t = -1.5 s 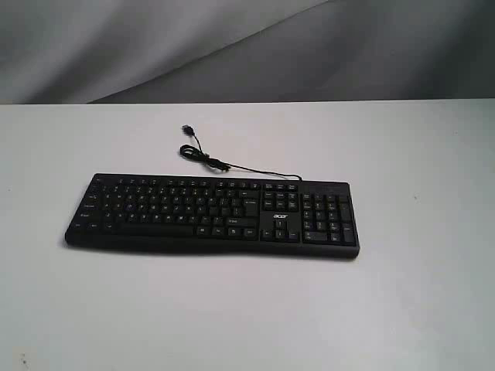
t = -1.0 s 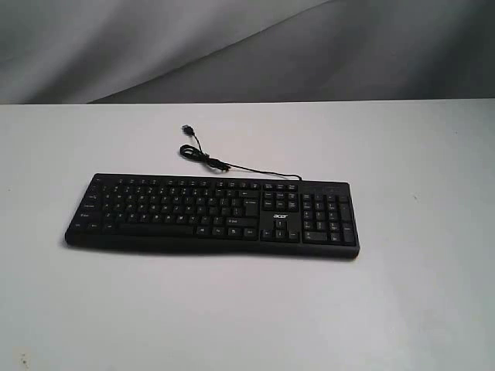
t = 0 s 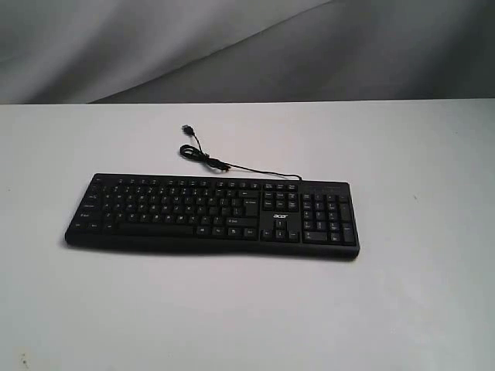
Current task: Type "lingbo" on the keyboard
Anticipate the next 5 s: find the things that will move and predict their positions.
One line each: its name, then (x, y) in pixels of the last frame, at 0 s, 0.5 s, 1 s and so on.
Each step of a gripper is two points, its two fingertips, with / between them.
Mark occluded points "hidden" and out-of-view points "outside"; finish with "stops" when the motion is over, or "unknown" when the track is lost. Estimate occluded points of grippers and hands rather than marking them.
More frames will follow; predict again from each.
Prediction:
robot's right gripper: outside (410, 73)/(410, 73) (234, 160)/(234, 160) (191, 193)/(191, 193) (195, 205)/(195, 205) (198, 212)/(198, 212) (192, 192)/(192, 192) (186, 187)/(186, 187) (185, 191)/(185, 191) stops

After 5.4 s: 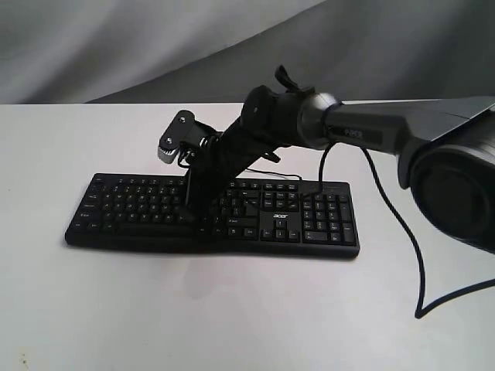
robot's right gripper: (185, 197)/(185, 197) (164, 213)/(164, 213) (163, 217)/(163, 217) (163, 211)/(163, 211) (149, 200)/(149, 200) (149, 199)/(149, 199) (149, 196)/(149, 196) (149, 197)/(149, 197) (150, 201)/(150, 201) (147, 203)/(147, 203) (149, 207)/(149, 207)

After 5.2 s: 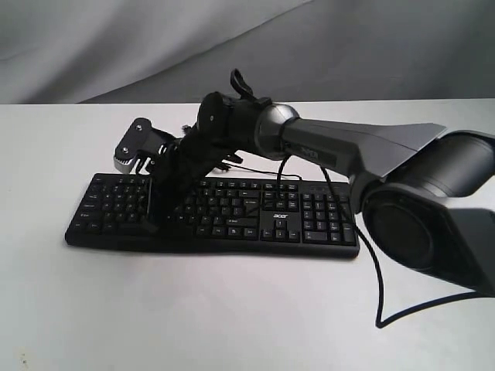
robot's right gripper: (149, 206)/(149, 206) (151, 208)/(151, 208) (151, 210)/(151, 210) (152, 217)/(152, 217) (185, 183)/(185, 183) (192, 197)/(192, 197) (193, 195)/(193, 195) (196, 197)/(196, 197) (198, 199)/(198, 199) (193, 177)/(193, 177) outside

